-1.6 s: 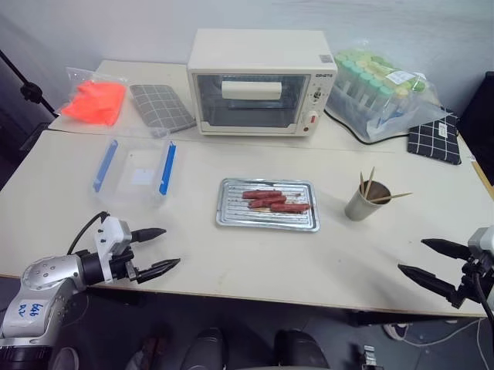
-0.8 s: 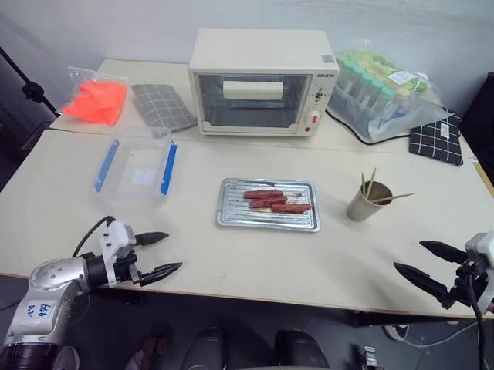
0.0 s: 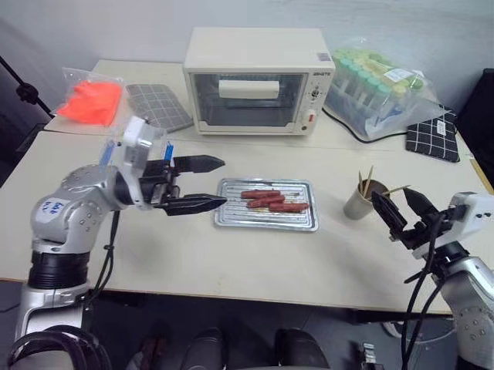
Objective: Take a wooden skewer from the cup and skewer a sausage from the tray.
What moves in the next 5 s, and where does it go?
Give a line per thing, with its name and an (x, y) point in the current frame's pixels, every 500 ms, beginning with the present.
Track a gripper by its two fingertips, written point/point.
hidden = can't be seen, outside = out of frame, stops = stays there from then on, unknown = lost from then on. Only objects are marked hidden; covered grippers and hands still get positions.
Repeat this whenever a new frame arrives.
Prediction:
wooden skewer: (381, 196) (379, 193) (378, 190) (375, 172) (369, 128) (332, 106) (307, 118) (307, 116) (308, 115) stops
left gripper: (225, 163)/(228, 200) (231, 163)/(234, 199) (236, 163)/(241, 199) (243, 155)/(248, 189) (253, 135)/(259, 165) (264, 117)/(270, 145) (274, 124)/(279, 144) (283, 130)/(287, 138) (284, 123)/(289, 131) (283, 112)/(287, 123) (286, 115)/(289, 122)
right gripper: (404, 188)/(372, 192) (398, 183)/(377, 186) (393, 178)/(382, 181) (393, 154)/(387, 157) (400, 100)/(394, 104) (370, 72)/(365, 76) (337, 88)/(332, 91) (339, 85)/(333, 89) (341, 84)/(336, 88) stops

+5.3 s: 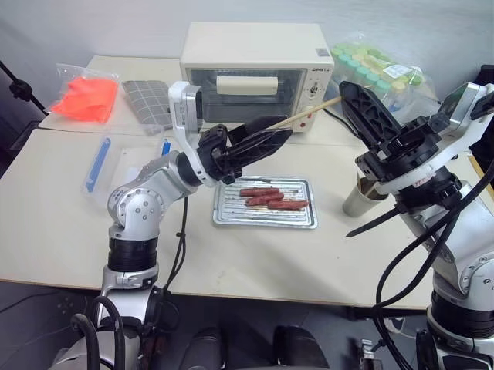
wooden skewer: (310, 113) (310, 113) (309, 112) (228, 151) (193, 175) (198, 183) (195, 178) (196, 177) (196, 176) (198, 179) (206, 193)
red sausage: (288, 205) (288, 205) (288, 205) (286, 204) (287, 205) (287, 205) (285, 204) (284, 202) (281, 201) (283, 201) (304, 203)
red sausage: (259, 192) (259, 192) (259, 192) (257, 192) (258, 192) (258, 192) (253, 191) (250, 191) stops
red sausage: (265, 200) (265, 200) (265, 200) (263, 200) (264, 200) (263, 200) (255, 199) (253, 199) stops
left gripper: (288, 116)/(293, 130) (288, 123)/(291, 126) (284, 124)/(286, 127) (226, 151)/(229, 156) (195, 173)/(197, 178) (196, 180)/(198, 186) (195, 176)/(196, 181) (195, 175)/(197, 180) (195, 174)/(197, 180) (197, 176)/(198, 182) (204, 191)/(204, 197)
right gripper: (344, 81)/(339, 85) (344, 81)/(339, 85) (342, 85)/(337, 100) (318, 160)/(308, 175) (299, 188)/(290, 215) (283, 193)/(274, 220) (283, 195)/(276, 214) (281, 194)/(275, 210) (277, 193)/(272, 208) (279, 195)/(275, 205) (298, 196)/(294, 205)

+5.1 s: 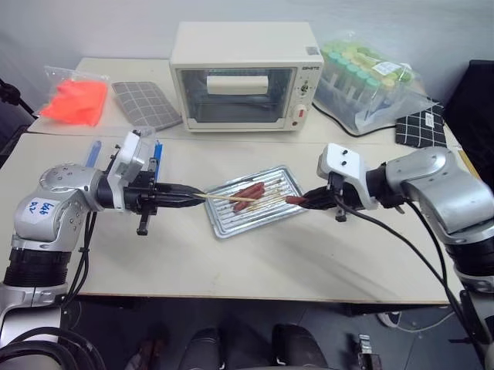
wooden skewer: (208, 196) (217, 192) (229, 195) (228, 192) stops
red sausage: (308, 203) (312, 205) (303, 200) (307, 206) (305, 204) (303, 206) (303, 206) (303, 206) (296, 210) stops
left gripper: (205, 193)/(205, 200) (216, 190)/(215, 196) (226, 192)/(225, 198) (225, 189)/(224, 196) stops
right gripper: (302, 196)/(298, 205) (303, 198)/(299, 209) (294, 191)/(289, 203) (298, 198)/(294, 209) (296, 196)/(292, 207) (296, 198)/(292, 210) (296, 198)/(291, 210) (296, 198)/(291, 210) (290, 202)/(286, 213) (293, 201)/(289, 211) (292, 197)/(286, 209)

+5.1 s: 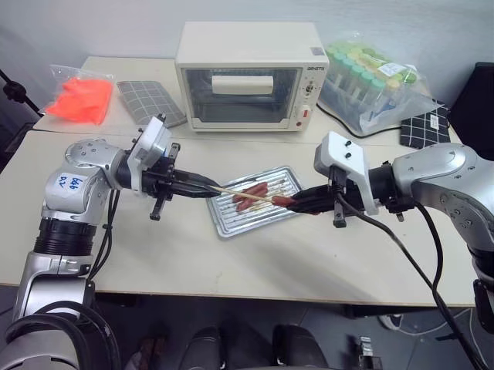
wooden skewer: (226, 190) (225, 190) (226, 188) (226, 186) (226, 184) (227, 187) (228, 190) (231, 190) (230, 188) (233, 188) (241, 190)
left gripper: (222, 188)/(221, 194) (220, 187)/(218, 193) (221, 185)/(219, 191) (222, 183)/(220, 189) (223, 181)/(222, 187) (223, 183)/(221, 190) (225, 186)/(223, 193) (228, 186)/(227, 193) (228, 185)/(226, 192) (230, 185)/(229, 191) (238, 187)/(236, 193)

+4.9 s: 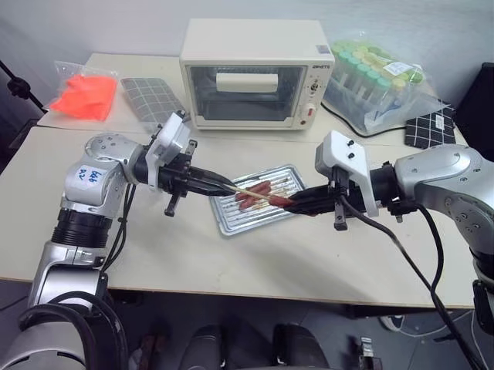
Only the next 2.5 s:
wooden skewer: (240, 190) (244, 190) (240, 187) (185, 171) (131, 160) (105, 160)
red sausage: (293, 206) (293, 204) (295, 197) (229, 159) (162, 139) (127, 138)
left gripper: (237, 187)/(235, 193) (240, 187)/(239, 193) (235, 183)/(235, 190) (181, 171)/(183, 176) (129, 162)/(132, 165) (103, 163)/(108, 165)
right gripper: (289, 197)/(283, 208) (288, 196)/(283, 207) (279, 187)/(276, 215) (296, 148)/(283, 184) (293, 137)/(279, 170) (289, 136)/(275, 166)

